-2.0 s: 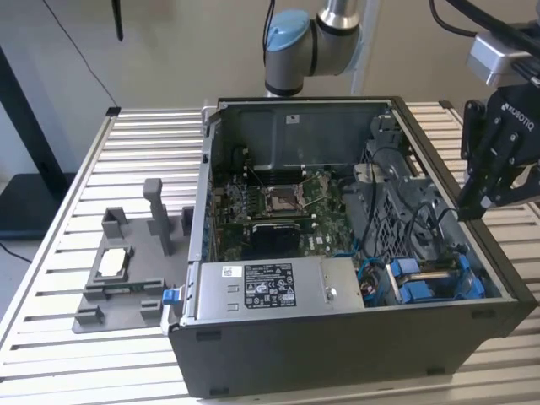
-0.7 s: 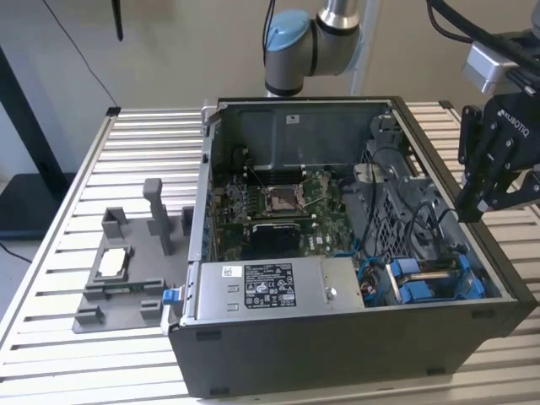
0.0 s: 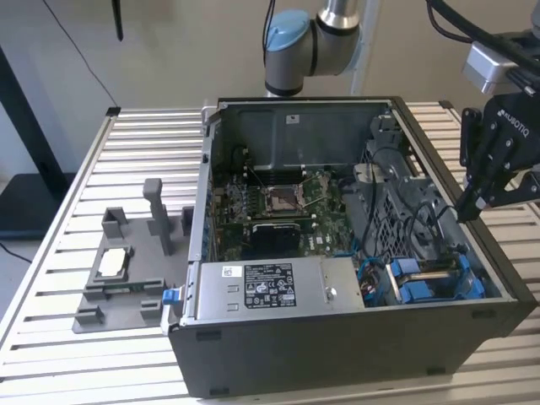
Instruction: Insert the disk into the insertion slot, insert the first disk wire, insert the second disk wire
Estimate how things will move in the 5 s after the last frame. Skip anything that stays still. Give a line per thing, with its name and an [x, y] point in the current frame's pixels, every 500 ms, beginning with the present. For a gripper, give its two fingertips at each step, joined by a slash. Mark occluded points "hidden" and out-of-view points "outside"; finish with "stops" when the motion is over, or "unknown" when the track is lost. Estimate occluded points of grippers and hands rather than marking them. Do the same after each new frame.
black disk cable: [432, 222] [432, 222] [430, 221] [426, 218] [422, 215] [418, 213] [413, 212] [409, 213] [406, 215] stops
black Robotiq gripper: [462, 220]/[459, 213] [462, 220]/[459, 213] [460, 219]/[457, 212] [455, 217]/[452, 210] [450, 216]/[446, 208] [444, 214]/[441, 206] [436, 213]/[433, 206] [428, 215]/[426, 208] [422, 219]/[420, 212] stops

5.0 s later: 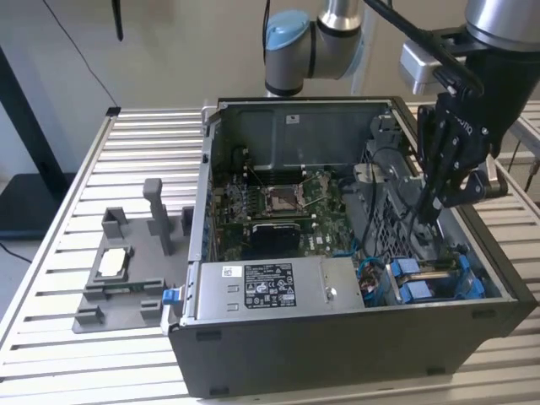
black disk cable: [406, 217] [408, 218] [411, 220] [413, 222] [415, 224] [416, 225] [417, 226] [418, 228] stops
black Robotiq gripper: [423, 223]/[421, 215] [426, 227]/[424, 219] [429, 232]/[426, 224] [431, 237]/[428, 230] [431, 242]/[429, 235] [432, 244]/[430, 236] [434, 246]/[431, 238] [436, 248]/[434, 241] [436, 249]/[434, 241] stops

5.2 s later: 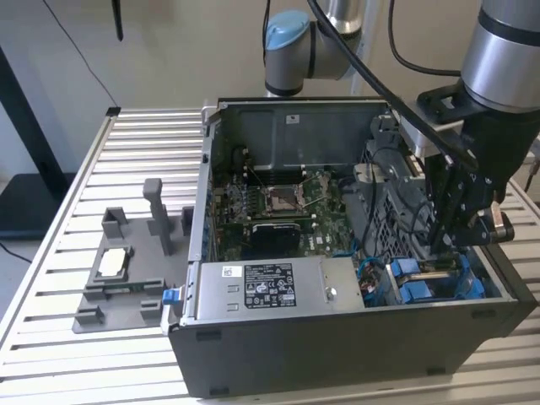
black Robotiq gripper: [436, 254]/[434, 246] [436, 256]/[433, 248] [436, 258]/[433, 250] [436, 259]/[433, 252] [435, 261]/[433, 253] [435, 261]/[432, 254] [434, 263]/[432, 255] [434, 264]/[431, 256] [434, 266]/[431, 257] [436, 269]/[432, 257] [437, 272]/[432, 258]

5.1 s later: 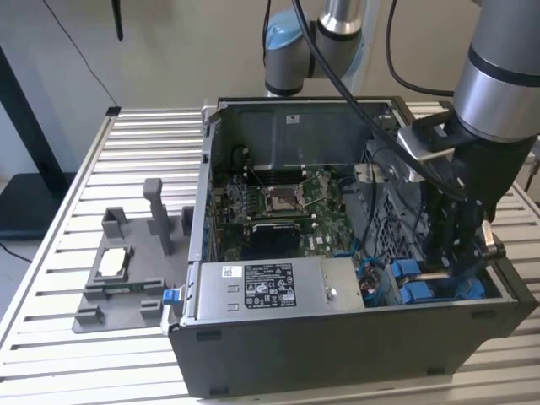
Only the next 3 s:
black Robotiq gripper: [437, 273]/[432, 258] [437, 265]/[433, 252] [438, 257]/[433, 245] [440, 251]/[435, 239] [443, 245]/[438, 233] [446, 240]/[441, 228] [450, 235]/[444, 222]

